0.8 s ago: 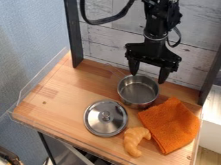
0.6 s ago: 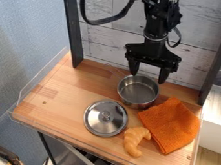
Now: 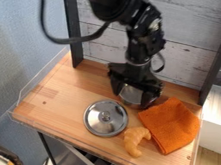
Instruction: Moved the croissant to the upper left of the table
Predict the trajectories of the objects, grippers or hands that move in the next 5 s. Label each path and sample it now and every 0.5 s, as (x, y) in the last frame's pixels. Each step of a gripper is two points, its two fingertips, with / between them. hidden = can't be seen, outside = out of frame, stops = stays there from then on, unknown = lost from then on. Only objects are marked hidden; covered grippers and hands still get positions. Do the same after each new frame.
golden croissant: (135, 140) (135, 140) (135, 140) (136, 141) (131, 136) (117, 117) (104, 99) (90, 84) (84, 77) stops
black robot gripper: (116, 95)/(143, 107) (117, 114)/(144, 128) (119, 129)/(144, 144) (121, 137)/(144, 152) (118, 133)/(137, 144) (104, 116)/(124, 124) (91, 99)/(111, 105) (78, 85)/(97, 89) (73, 80)/(90, 81) (73, 80)/(90, 81) (71, 80)/(90, 81)

